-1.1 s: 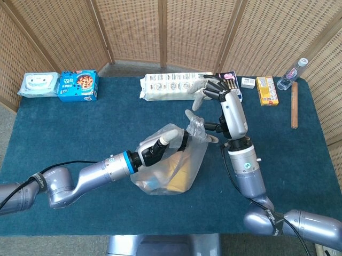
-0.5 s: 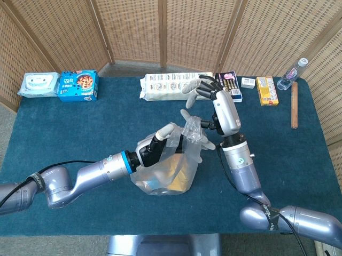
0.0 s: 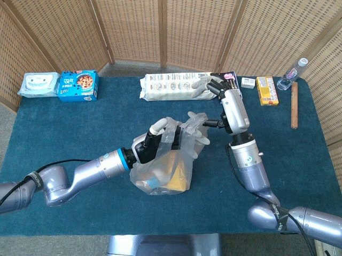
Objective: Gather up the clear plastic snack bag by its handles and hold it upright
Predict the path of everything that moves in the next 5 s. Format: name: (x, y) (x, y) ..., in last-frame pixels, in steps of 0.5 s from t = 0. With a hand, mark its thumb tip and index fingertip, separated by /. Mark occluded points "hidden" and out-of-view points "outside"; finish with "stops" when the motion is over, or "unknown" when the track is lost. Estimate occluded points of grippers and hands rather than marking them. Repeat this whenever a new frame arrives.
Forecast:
clear plastic snack bag: (167, 157) (167, 156) (167, 155) (166, 155) (167, 155) (170, 155) (172, 153) (169, 150) (166, 149) (163, 148) (163, 149)
left robot hand: (166, 121)/(189, 113) (164, 118)/(193, 116) (164, 117)/(194, 119) (161, 114)/(194, 120) (167, 115)/(200, 120) (179, 114)/(211, 120) (187, 110)/(213, 120) (183, 110)/(203, 115) (175, 108)/(190, 112) (170, 107)/(183, 111) (169, 111)/(181, 111)
right robot hand: (192, 121)/(193, 97) (196, 121)/(196, 89) (201, 123)/(201, 87) (206, 124)/(206, 88) (213, 125)/(213, 89) (218, 120)/(218, 87) (223, 113)/(228, 80) (227, 109)/(234, 78) (227, 111)/(235, 82) (231, 113)/(237, 90) (233, 114)/(239, 92)

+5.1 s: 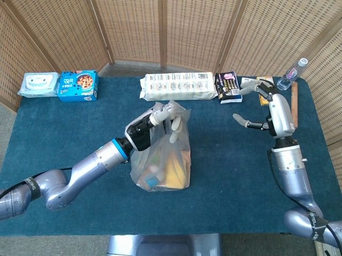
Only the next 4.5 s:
clear plastic snack bag: (162, 149) (165, 151) (167, 153) (168, 156) (165, 153) (161, 147) (163, 145) (166, 143) (167, 142) (170, 140)
left robot hand: (169, 112)/(181, 111) (175, 122)/(191, 114) (182, 122)/(199, 119) (190, 117)/(207, 126) (181, 108)/(193, 119) (169, 104)/(179, 109) (169, 107)/(177, 108) (173, 111)/(178, 109) (173, 111)/(178, 108) (175, 110)/(181, 107)
right robot hand: (234, 115)/(239, 93) (234, 114)/(240, 93) (234, 114)/(239, 93) (234, 115)/(240, 93) (234, 116)/(239, 95) (235, 117)/(240, 98) (238, 118)/(243, 102) (241, 118)/(246, 104) (242, 119)/(247, 105) (244, 121)/(249, 107)

